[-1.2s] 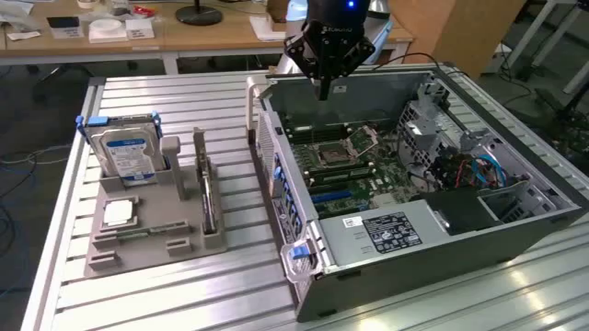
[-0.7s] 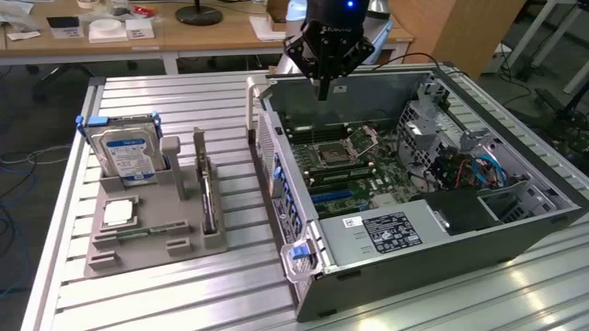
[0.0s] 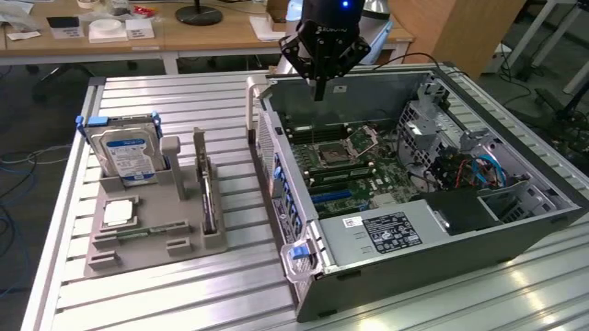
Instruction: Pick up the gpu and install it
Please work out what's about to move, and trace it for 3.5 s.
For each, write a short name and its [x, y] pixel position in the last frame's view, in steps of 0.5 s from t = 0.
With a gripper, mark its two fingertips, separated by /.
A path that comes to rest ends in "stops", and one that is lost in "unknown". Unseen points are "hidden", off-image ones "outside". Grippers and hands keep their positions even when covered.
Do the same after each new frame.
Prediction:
gripper: [315, 97]/[315, 97] [313, 98]/[312, 98] [310, 98]/[310, 98] [307, 98]/[307, 98] [304, 98]/[304, 98] [302, 99]/[301, 99] [299, 99]/[299, 99] [297, 99]/[296, 99]

